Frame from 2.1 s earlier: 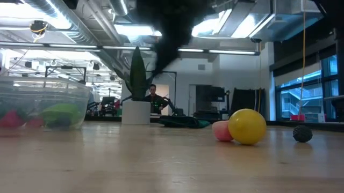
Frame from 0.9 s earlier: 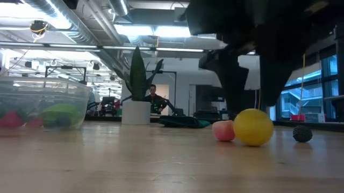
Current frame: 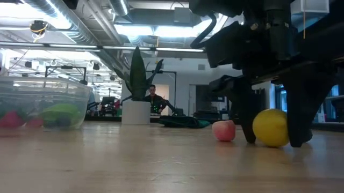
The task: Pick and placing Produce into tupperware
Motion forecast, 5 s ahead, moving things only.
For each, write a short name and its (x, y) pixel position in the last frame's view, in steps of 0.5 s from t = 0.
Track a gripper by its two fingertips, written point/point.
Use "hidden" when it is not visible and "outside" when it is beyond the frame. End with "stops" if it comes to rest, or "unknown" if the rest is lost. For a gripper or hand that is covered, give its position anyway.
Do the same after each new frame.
yellow lemon: (273, 128) (263, 127) (249, 127) (231, 122) (186, 105) (124, 51) (63, 79) (29, 109) (26, 114) stops
robot's right gripper: (296, 146)/(252, 143) (285, 145)/(249, 143) (274, 143)/(241, 142) (252, 138)/(225, 138) (210, 124)/(195, 127) (117, 60)/(121, 70) (95, 25)/(101, 36) (77, 52)/(82, 58) (114, 93)/(116, 98) (134, 82)/(135, 99) (242, 80)/(210, 97)

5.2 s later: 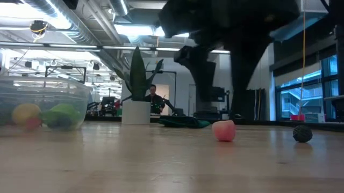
pink peach: (224, 131) (224, 131) (224, 131) (223, 131) (222, 131) (207, 119) (131, 62) (72, 44) (66, 76) (67, 96) (52, 112)
robot's right gripper: (239, 96)/(206, 102) (253, 126)/(219, 125) (251, 143)/(216, 137) (247, 142)/(216, 137) (228, 140)/(216, 137) (219, 133)/(210, 131) (94, 38)/(97, 42) (51, 41)/(58, 46) (56, 74)/(63, 77) (62, 82)/(70, 85) (57, 77)/(71, 82)

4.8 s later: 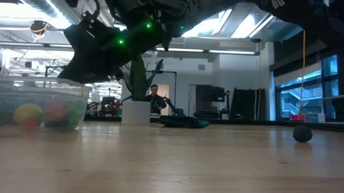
pink peach: (56, 112) (46, 113) stops
dark blackberry: (303, 134) (303, 134) (303, 134) (303, 134) (303, 134) (303, 134) (302, 134) (300, 133) (204, 70) (120, 24) (89, 47)
robot's right gripper: (58, 80)/(69, 83) (100, 42)/(103, 49) (227, 28)/(208, 43) (338, 103)/(300, 110) (317, 128)/(287, 126) (315, 141)/(283, 137) (315, 148)/(291, 144) (309, 146)/(296, 144) (207, 79)/(202, 81) (114, 23)/(116, 30) (46, 40)/(53, 46)

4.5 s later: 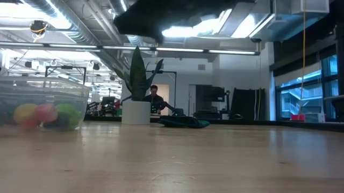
dark blackberry: (120, 24) (89, 47) (58, 70) (57, 106) (59, 121) stops
robot's left gripper: outside outside outside outside outside outside outside (92, 26)/(92, 22) (94, 43)/(95, 42) (96, 55)/(97, 55) (97, 58)/(97, 57)
robot's right gripper: (114, 23)/(116, 30) (46, 40)/(53, 46) (50, 78)/(57, 82) (45, 64)/(58, 72) (126, 1)/(128, 15) outside (240, 18)/(237, 30) (260, 37)/(258, 47) (260, 52)/(263, 59) (261, 54)/(265, 61) (257, 60)/(260, 67)

